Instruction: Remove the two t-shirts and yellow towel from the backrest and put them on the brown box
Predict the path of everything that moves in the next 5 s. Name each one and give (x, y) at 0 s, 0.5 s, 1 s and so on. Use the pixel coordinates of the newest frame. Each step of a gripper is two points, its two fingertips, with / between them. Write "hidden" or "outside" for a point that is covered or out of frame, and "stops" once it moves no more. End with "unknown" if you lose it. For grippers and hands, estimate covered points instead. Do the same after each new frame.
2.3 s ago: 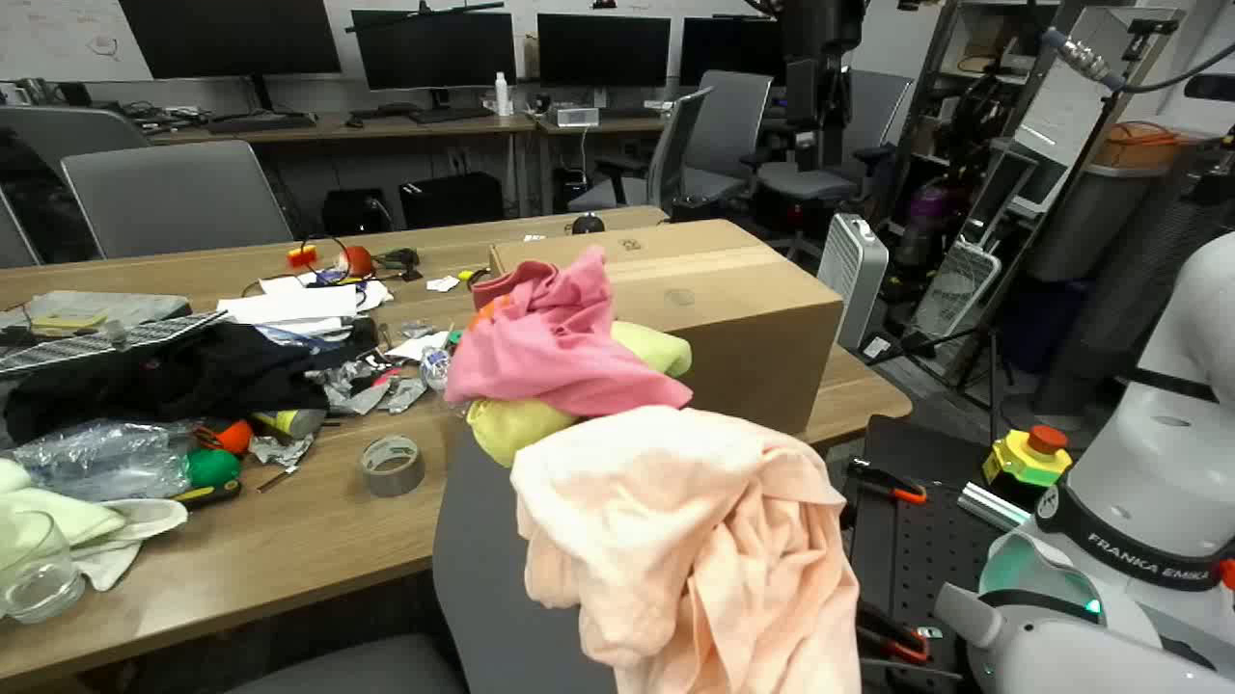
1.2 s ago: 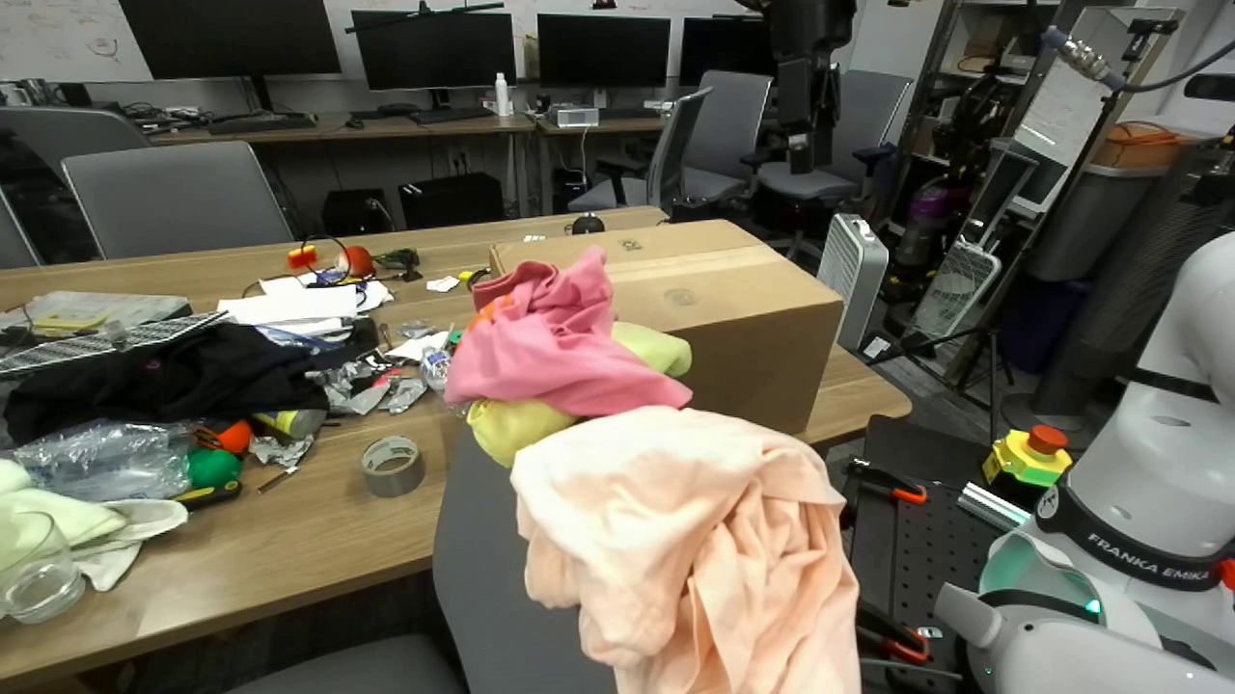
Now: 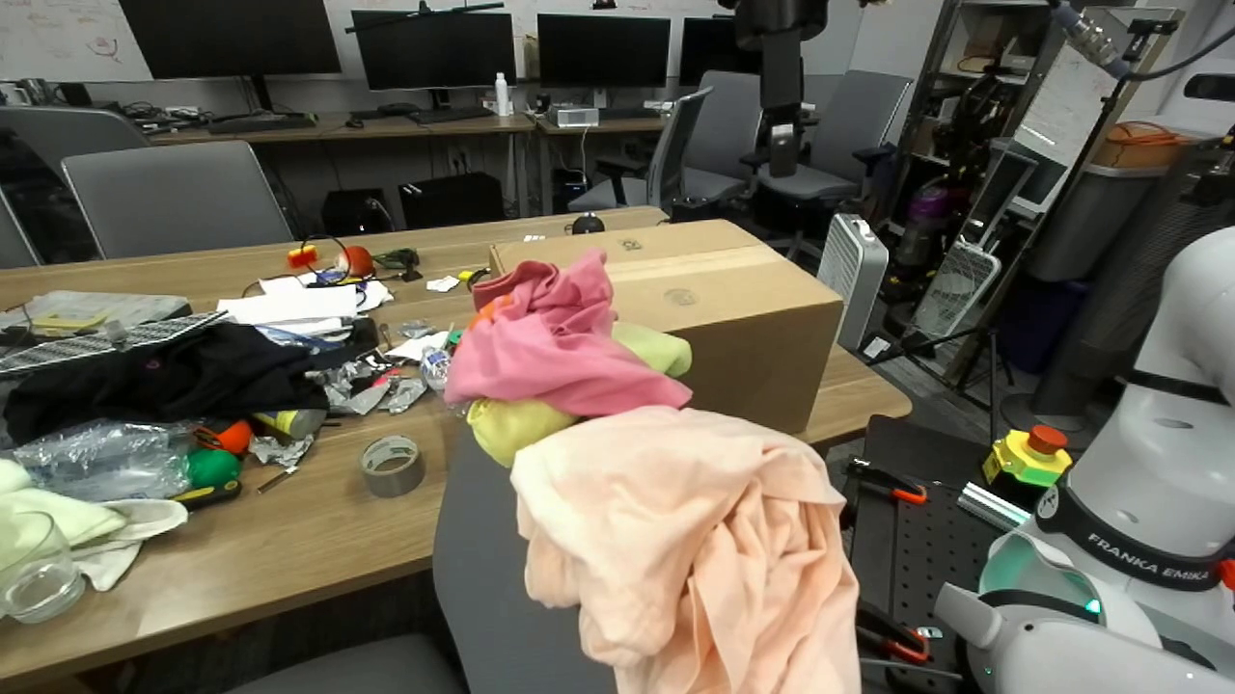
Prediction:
gripper: (784, 176)/(785, 177) (750, 184)/(759, 194) (661, 192)/(630, 210) (638, 224)/(582, 245) (629, 248)/(567, 274) (600, 247)/(536, 275) (595, 260)/(531, 290) (599, 286)/(538, 323) (594, 311)/(557, 336) (575, 316)/(570, 319) (569, 268)/(564, 270)

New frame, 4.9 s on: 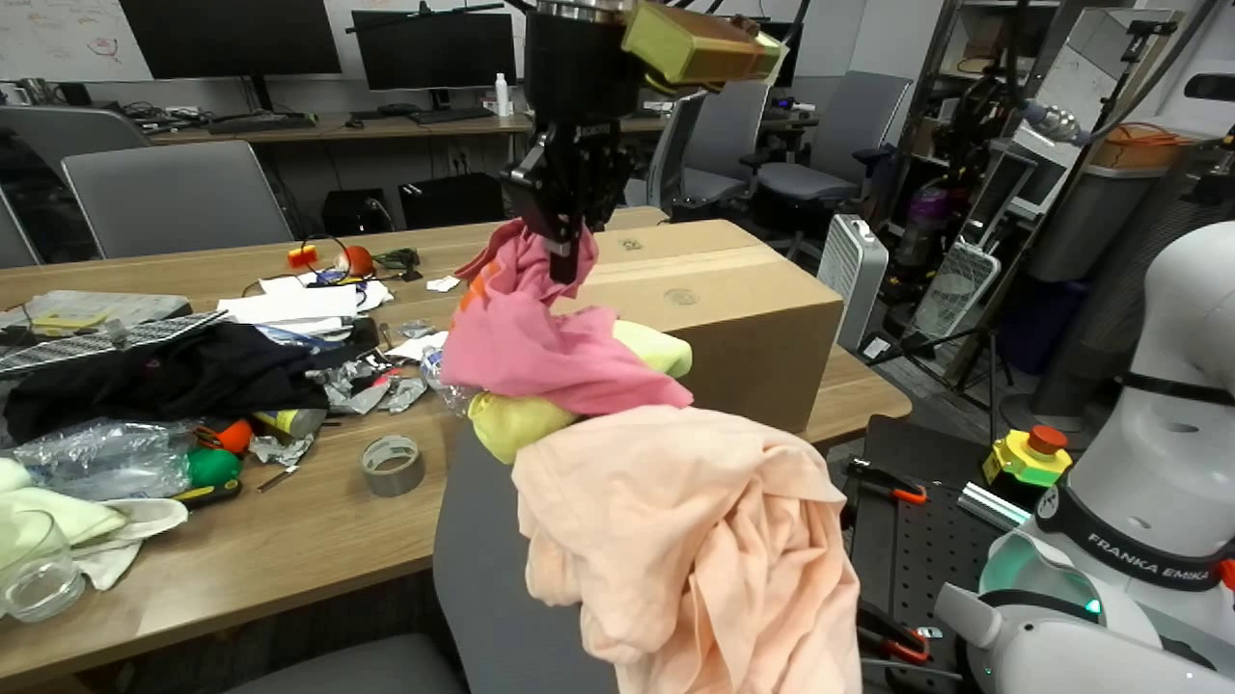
pink t-shirt: (546, 332) (535, 277) (509, 162) (526, 142) (571, 141) (619, 141) (660, 147) (663, 195) (665, 242) stops
gripper: (570, 277)/(565, 279) (549, 184)/(544, 185) (522, 65)/(517, 65) (559, 13)/(554, 12) (625, 6)/(621, 5) (655, 31)/(650, 29) (693, 45)/(688, 43) (721, 56)/(680, 49) (728, 70)/(662, 76) (743, 88)/(689, 104) (777, 126)/(755, 143)

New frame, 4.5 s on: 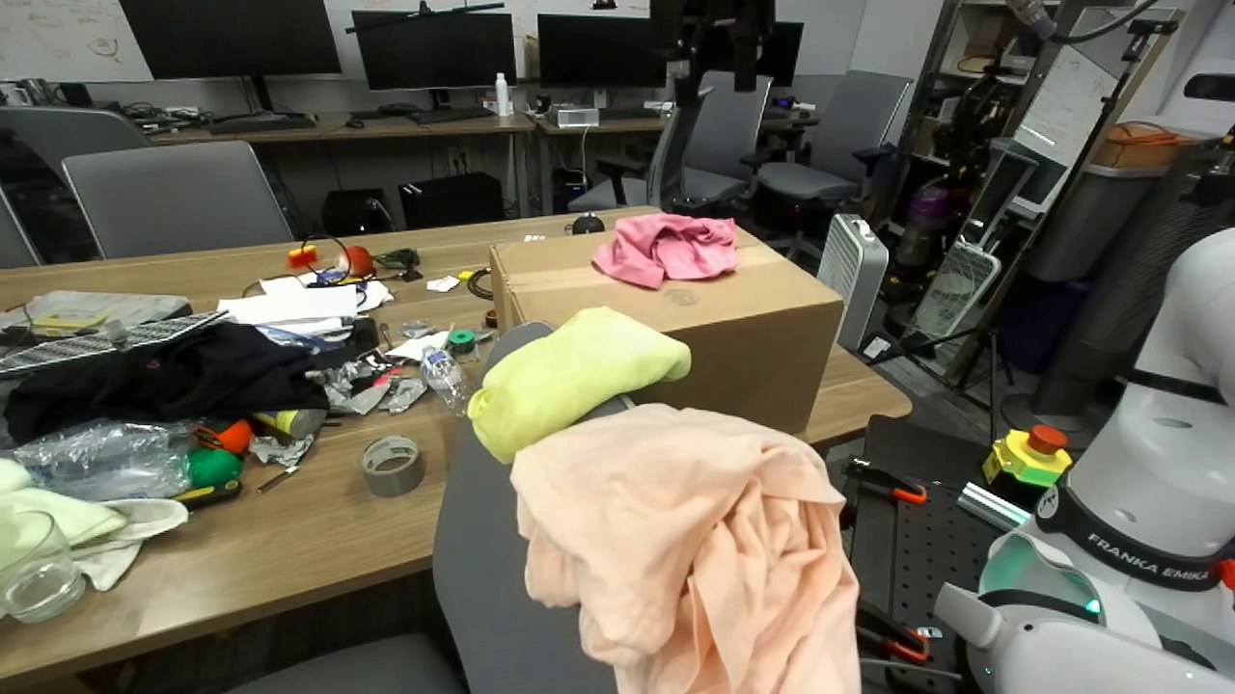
gripper: (745, 90)/(692, 106) (779, 129)/(760, 147) (797, 203)/(813, 244) (768, 248)/(788, 304) (738, 278)/(748, 339) (759, 350)/(790, 442) (775, 376)/(819, 485) (752, 387)/(798, 494) (725, 436)/(765, 553) (725, 449)/(764, 558) (720, 466)/(735, 509)

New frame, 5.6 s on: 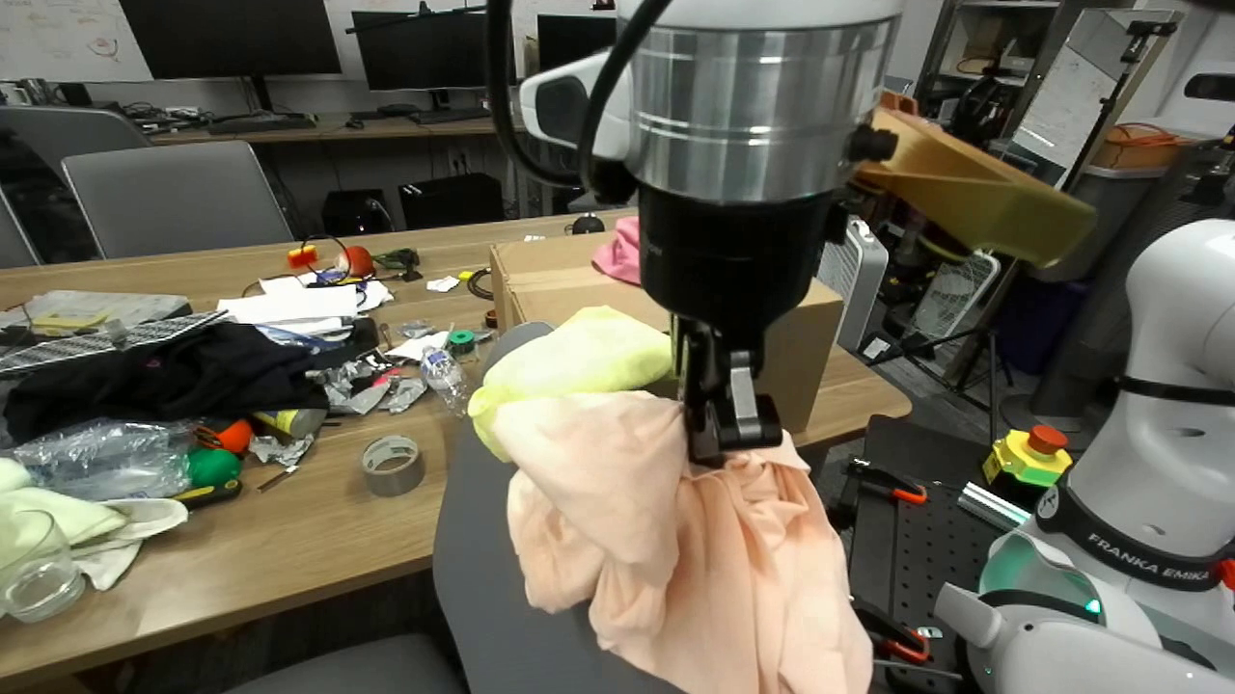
peach t-shirt: (687, 547) (649, 484) (556, 308) (525, 178) (517, 120) (551, 70) (631, 39) (686, 39) (696, 50) (688, 112) (673, 241)
gripper: (698, 448)/(701, 460) (667, 382)/(670, 394) (590, 200)/(589, 208) outside outside outside outside outside outside outside outside

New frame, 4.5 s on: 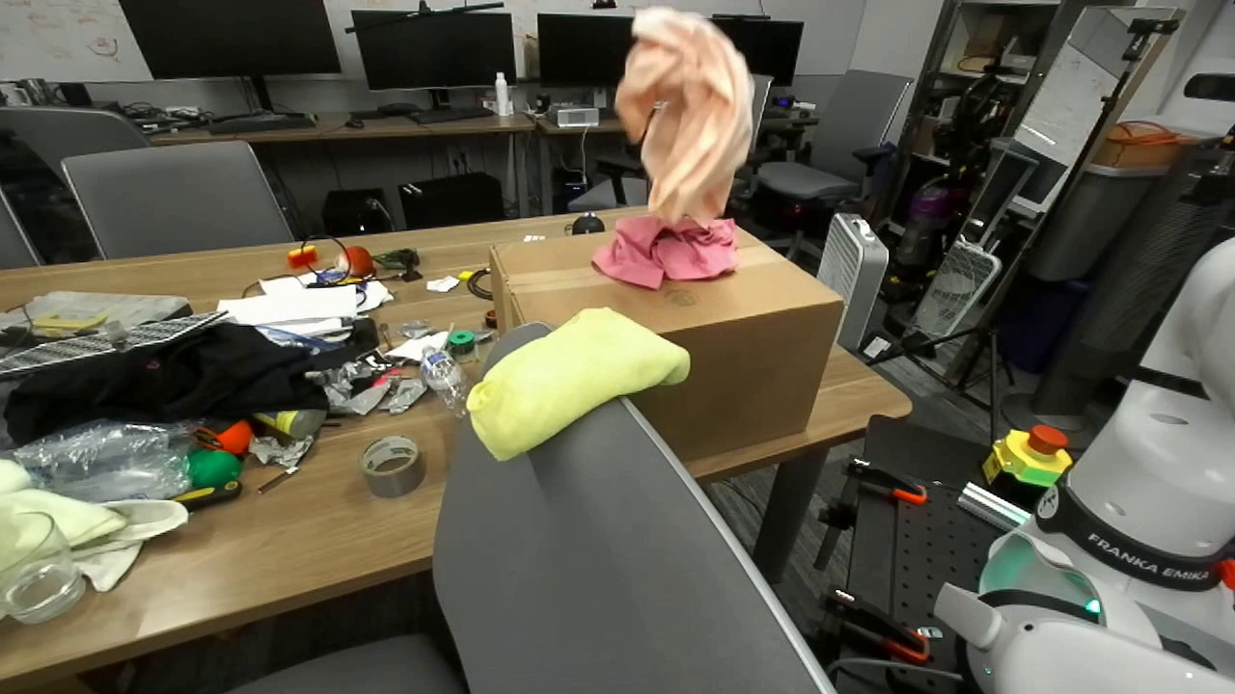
peach t-shirt: (687, 116) (673, 241) stops
gripper: outside outside outside (733, 9)/(691, 38) (689, 107)/(668, 151) (636, 203)/(602, 251) (619, 260)/(582, 313) (614, 323)/(578, 389) (613, 337)/(579, 407) (603, 323)/(572, 393) (599, 326)/(572, 397)

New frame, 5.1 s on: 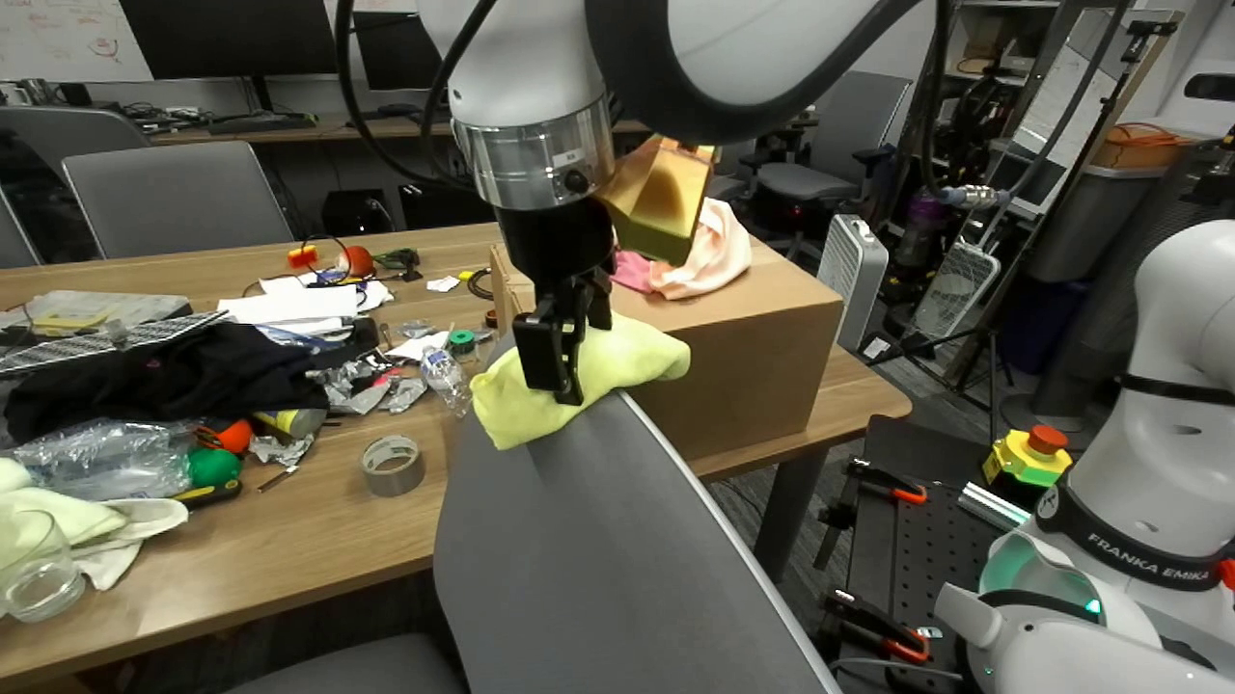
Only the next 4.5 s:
yellow towel: (573, 374) (579, 360) (572, 335) (543, 257) (553, 153) (599, 72) (633, 75) (623, 250) (618, 268) (616, 278)
gripper: (599, 327)/(572, 397) (592, 343)/(579, 376) (589, 339)/(582, 357) (550, 239)/(540, 256) (549, 135)/(536, 146) (608, 59)/(592, 65) (650, 41)/(628, 44) (672, 45)/(615, 54) (687, 87)/(633, 105) (737, 106)/(706, 131)

